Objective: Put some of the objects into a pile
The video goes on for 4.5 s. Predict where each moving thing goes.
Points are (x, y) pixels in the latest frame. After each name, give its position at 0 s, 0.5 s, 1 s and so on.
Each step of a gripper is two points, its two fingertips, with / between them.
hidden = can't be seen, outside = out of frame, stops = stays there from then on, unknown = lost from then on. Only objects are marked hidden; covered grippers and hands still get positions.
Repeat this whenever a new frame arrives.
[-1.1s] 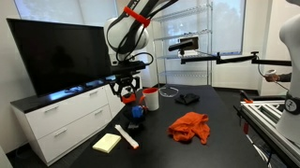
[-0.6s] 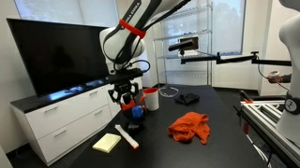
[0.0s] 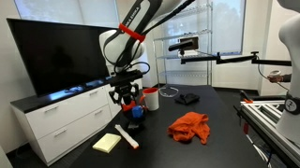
gripper: (134, 104)/(123, 108) (135, 104)/(124, 109) (136, 105)/(125, 110) (137, 104)/(124, 110) (138, 103)/(122, 109) (144, 84)/(127, 89) (169, 78)/(156, 87) (170, 83)/(161, 94) (171, 85)/(164, 95) (171, 85)/(164, 95)

